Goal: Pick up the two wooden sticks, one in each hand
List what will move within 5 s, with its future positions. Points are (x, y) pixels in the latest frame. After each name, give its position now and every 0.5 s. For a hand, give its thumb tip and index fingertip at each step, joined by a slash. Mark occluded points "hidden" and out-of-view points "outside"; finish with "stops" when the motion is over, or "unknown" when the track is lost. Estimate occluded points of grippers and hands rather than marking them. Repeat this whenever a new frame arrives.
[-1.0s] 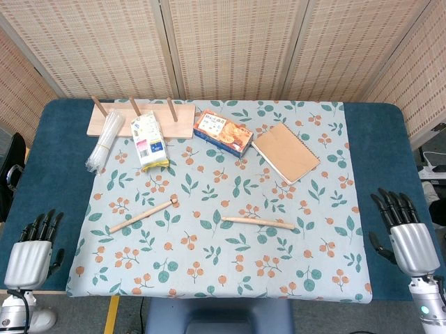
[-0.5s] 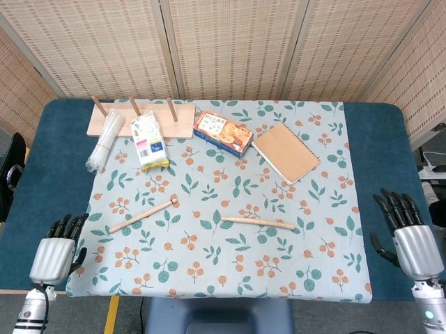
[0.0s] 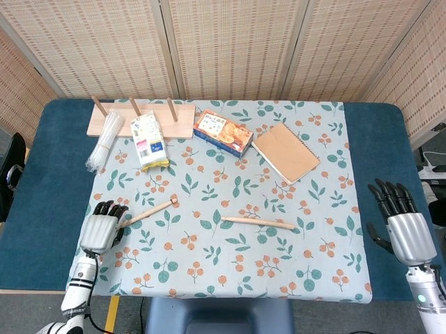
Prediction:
wooden drumstick: (143, 216) (143, 216) (144, 216) (142, 215) (144, 212) (140, 210) (128, 213) (122, 211) (120, 211) (118, 210) (116, 209)
left robot hand: (122, 229)/(127, 207) (129, 228)/(131, 209) (129, 228)/(130, 210) (128, 227)/(129, 209) (128, 221)/(130, 207) (125, 219)/(125, 208) (109, 222)/(110, 211) (104, 221)/(104, 210) (102, 221)/(101, 210) (98, 220)/(99, 209) (97, 219)/(98, 209)
right robot hand: (369, 223)/(369, 185) (369, 224)/(369, 186) (370, 224)/(371, 186) (370, 225)/(370, 186) (365, 225)/(364, 188) (328, 228)/(317, 200) (291, 234)/(279, 213) (279, 232)/(270, 216) (273, 231)/(267, 218) stops

